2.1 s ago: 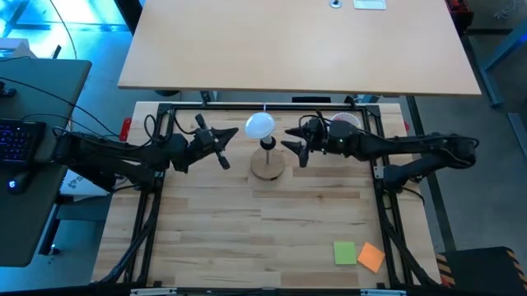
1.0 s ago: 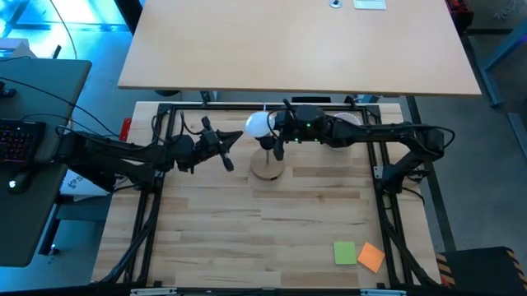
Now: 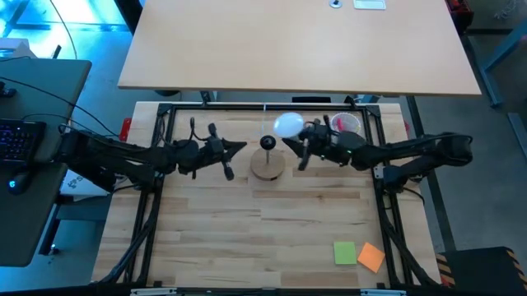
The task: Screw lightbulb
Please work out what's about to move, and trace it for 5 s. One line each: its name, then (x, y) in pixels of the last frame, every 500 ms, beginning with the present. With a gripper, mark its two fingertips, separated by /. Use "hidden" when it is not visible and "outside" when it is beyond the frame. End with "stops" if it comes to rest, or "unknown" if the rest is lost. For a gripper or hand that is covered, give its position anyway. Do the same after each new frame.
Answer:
white lightbulb: (289, 126) (298, 132) (300, 140) (299, 143) (295, 146) (291, 149) (290, 150) (286, 150) (279, 149) (276, 138) (268, 129)
robot's left gripper: (247, 143)/(247, 143) (270, 157)/(271, 157) (286, 153)/(288, 164) (294, 151)/(295, 162) (296, 156)/(296, 168) (294, 158)/(295, 166) (286, 160)/(287, 166) (283, 158)/(283, 164) (277, 158)/(278, 163) (273, 155)/(275, 165) (259, 154)/(263, 165)
robot's right gripper: (282, 137)/(285, 131) (287, 145)/(287, 138) (288, 152)/(288, 144) (286, 154)/(286, 146) (281, 157)/(281, 148) (279, 159)/(279, 150) (276, 162)/(276, 153) (274, 165)/(274, 152) (271, 160)/(272, 148) (270, 149)/(271, 140) (259, 137)/(261, 129)

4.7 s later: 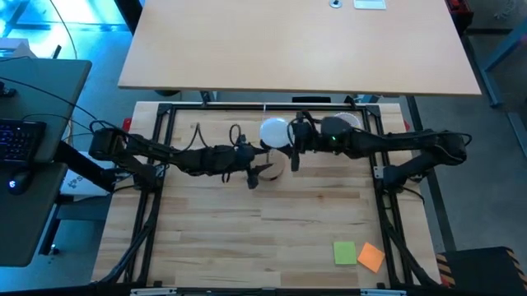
white lightbulb: (275, 133) (264, 127) (263, 127) (264, 127) (265, 126) (266, 126) (264, 126) (262, 127) (261, 127) (265, 126) (266, 126)
robot's left gripper: (268, 153)/(271, 164) (253, 150)/(258, 162) (253, 137)/(257, 150) (263, 125)/(264, 131) (267, 125)/(268, 131) (264, 124)/(265, 129) (260, 122)/(262, 128) (256, 120)/(258, 125) (236, 127)/(237, 132) (252, 129)/(253, 134) (247, 128)/(249, 133)
robot's right gripper: (269, 142)/(271, 133) (259, 138)/(260, 130) (260, 140)/(261, 132) (260, 140)/(261, 133) (262, 140)/(264, 129) (274, 137)/(278, 125) (277, 134)/(281, 123) (277, 134)/(282, 123) (276, 138)/(278, 126) (264, 141)/(265, 130) (265, 140)/(265, 130)

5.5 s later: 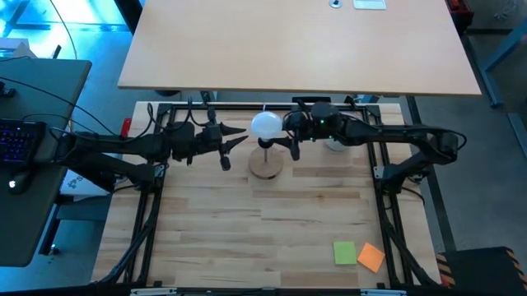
robot's right gripper: (271, 139)/(272, 129) (284, 116)/(289, 107) (282, 135)/(285, 124) (285, 120)/(290, 111) (283, 137)/(286, 126) (289, 136)/(293, 126) (274, 141)/(278, 127) (262, 141)/(265, 126) (262, 131)/(265, 123) stops

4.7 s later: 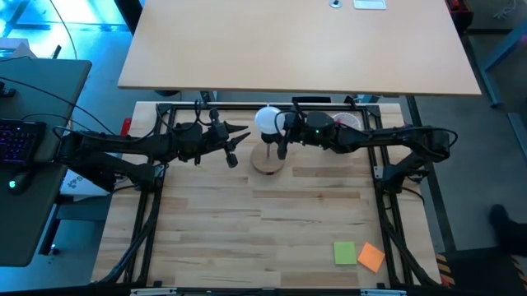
robot's left gripper: (248, 127)/(250, 132) (248, 127)/(250, 132) (248, 127)/(250, 132) (252, 132)/(254, 136) (254, 125)/(254, 126) (254, 117)/(254, 117) (249, 118)/(249, 119) (254, 121)/(254, 121) (251, 115)/(251, 115) (255, 122)/(255, 122) (250, 110)/(250, 110)
robot's right gripper: (263, 131)/(266, 124) (263, 134)/(268, 122) (270, 136)/(274, 123) (291, 118)/(298, 107) (289, 110)/(289, 110) (284, 123)/(284, 123) (289, 117)/(289, 117) (284, 118)/(284, 117) (286, 127)/(287, 127) (286, 115)/(286, 115) (282, 136)/(282, 135)

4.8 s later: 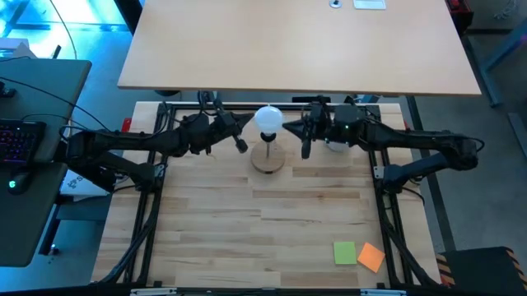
robot's left gripper: (254, 114)/(254, 115) (251, 115)/(251, 115) (253, 112)/(253, 112) (249, 114)/(249, 114) (254, 115)/(254, 115) (249, 111)/(249, 111) (254, 117)/(254, 117) (249, 111)/(249, 111) (254, 121)/(254, 121) (251, 113)/(251, 113) (256, 128)/(256, 128)
robot's right gripper: (284, 125)/(284, 124) (290, 116)/(290, 116) (284, 125)/(284, 125) (293, 119)/(293, 119) (286, 121)/(286, 121) (287, 124)/(287, 124) (285, 119)/(286, 119) (285, 131)/(285, 131) (285, 118)/(285, 118) (282, 139)/(282, 139) (290, 114)/(290, 114)

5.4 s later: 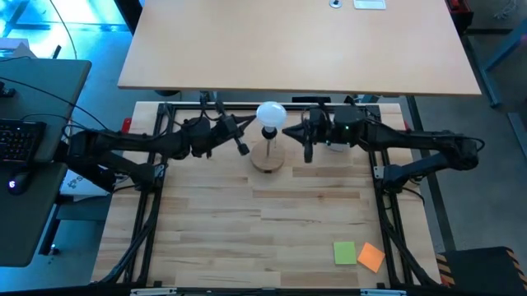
robot's right gripper: (283, 132)/(283, 131) (290, 122)/(290, 121) (281, 128)/(281, 128) (290, 117)/(290, 117) (278, 135)/(278, 134) (292, 119)/(292, 119) (290, 112)/(290, 111) (281, 142)/(281, 142) (284, 114)/(285, 113) (279, 142)/(279, 141) (284, 118)/(284, 118)

